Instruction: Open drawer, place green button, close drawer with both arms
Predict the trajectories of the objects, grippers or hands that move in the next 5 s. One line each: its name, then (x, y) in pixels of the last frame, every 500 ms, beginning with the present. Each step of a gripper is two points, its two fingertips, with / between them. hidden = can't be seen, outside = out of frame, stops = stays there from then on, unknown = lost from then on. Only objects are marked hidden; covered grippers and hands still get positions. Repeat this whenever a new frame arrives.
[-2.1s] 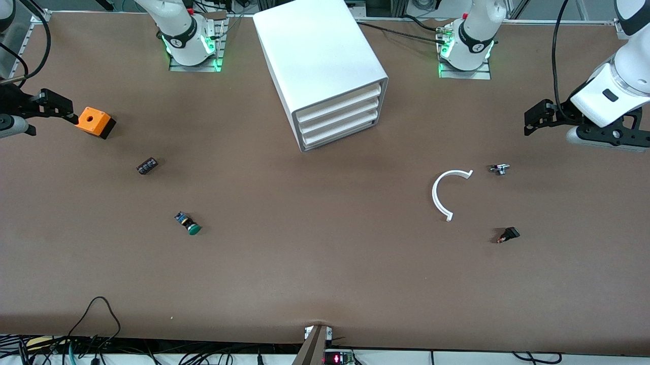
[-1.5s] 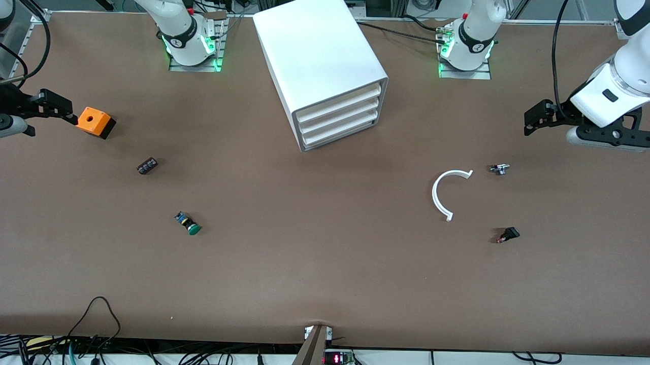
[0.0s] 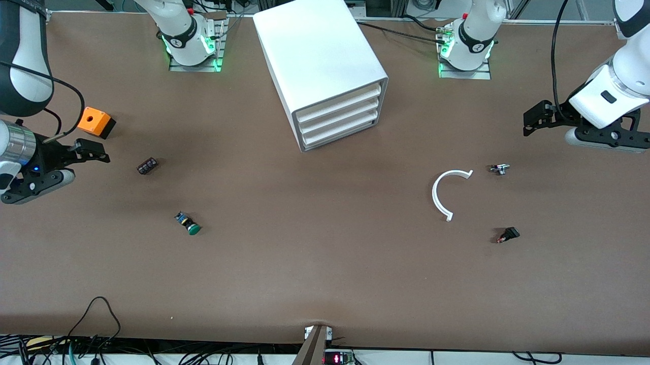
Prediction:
robot's left gripper: (525, 133)/(566, 138) (523, 131)/(564, 136) (488, 113)/(523, 122) (442, 122)/(462, 139) (403, 142)/(410, 159) (380, 137)/(384, 152) (366, 129)/(369, 142) (358, 122)/(361, 133) (352, 122)/(354, 131) (348, 120)/(349, 125) (348, 121)/(349, 123)
robot's right gripper: (74, 173)/(106, 159) (98, 186)/(126, 169) (117, 202)/(141, 182) (129, 213)/(152, 193) (156, 222)/(176, 200) (160, 227)/(176, 203) (171, 227)/(185, 204) (173, 227)/(187, 204) (178, 224)/(186, 210) (179, 223)/(184, 213) (174, 229)/(179, 220)

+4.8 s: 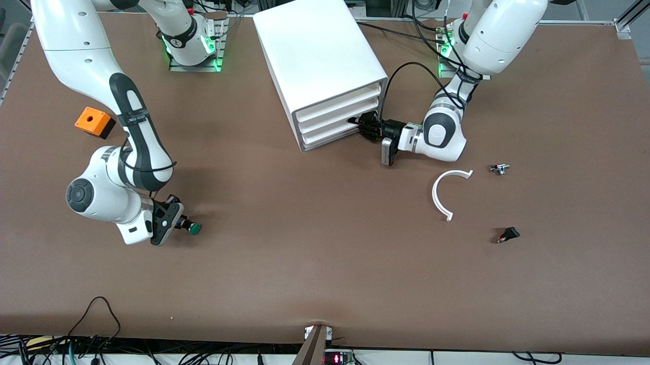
green push button: (189, 225) (195, 222) (200, 218) (211, 213) (255, 198) (300, 173) (327, 154) (344, 148) (350, 152) hidden hidden
white drawer: (325, 105) (333, 116) (341, 127) (348, 137) (350, 141) stops
robot's left gripper: (348, 121)/(348, 122) (353, 129)/(353, 131) (365, 145)/(366, 146) (371, 154)/(371, 156) (384, 161)/(386, 169) (397, 159)/(404, 176) (419, 153)/(431, 169) (441, 157)/(462, 169) (468, 161)/(498, 172) (484, 163)/(519, 174) (493, 167)/(531, 176)
robot's right gripper: (177, 226)/(182, 218) (170, 227)/(176, 218) (170, 226)/(176, 216) (198, 215)/(206, 205) (245, 201)/(252, 191) (287, 175)/(292, 165) (317, 158)/(319, 147) (336, 151)/(337, 142) (340, 158)/(340, 149) (344, 162)/(344, 150) (341, 171)/(343, 146)

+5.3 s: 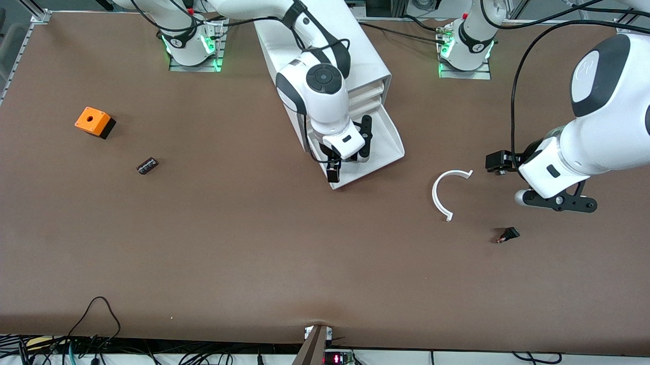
green push button: hidden (350, 155) (350, 155) (350, 155) (350, 155) (350, 155) (350, 155) (349, 153) (346, 149) (342, 145) (339, 139)
white drawer: (351, 143) (351, 143) (351, 143) (351, 143) (351, 143) (351, 143) (351, 143) (350, 141) (347, 136) (343, 132) (340, 126)
robot's left gripper: (490, 168)/(529, 173) (486, 169)/(525, 169) (436, 178)/(471, 175) (387, 187)/(417, 178) (369, 193)/(397, 185) (362, 188)/(387, 180) (360, 189)/(386, 181) (359, 185)/(385, 177) (353, 180)/(378, 171) (347, 174)/(372, 165) (345, 166)/(370, 157)
robot's right gripper: (335, 181)/(338, 155) (317, 189)/(326, 161) (280, 198)/(298, 171) (236, 196)/(266, 182) (174, 201)/(209, 198) (129, 198)/(163, 197) (94, 179)/(129, 178) (49, 165)/(90, 154) (37, 155)/(78, 144) (31, 143)/(72, 132) (23, 130)/(66, 120)

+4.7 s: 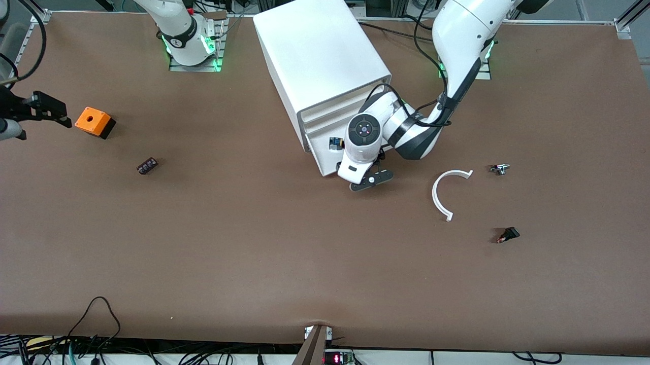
green push button: (341, 144) (338, 136) (336, 129) hidden hidden hidden hidden hidden hidden hidden hidden
white drawer: (342, 131) (339, 124) (336, 116) (329, 108) stops
robot's left gripper: (347, 171)/(372, 162) (344, 164)/(369, 154) (343, 156)/(366, 146) (335, 145)/(359, 135) (333, 140)/(357, 130) (333, 140)/(356, 130) (344, 154)/(370, 144) (385, 162)/(416, 158) (448, 167)/(484, 171) (508, 160)/(548, 168) (537, 136)/(579, 141)

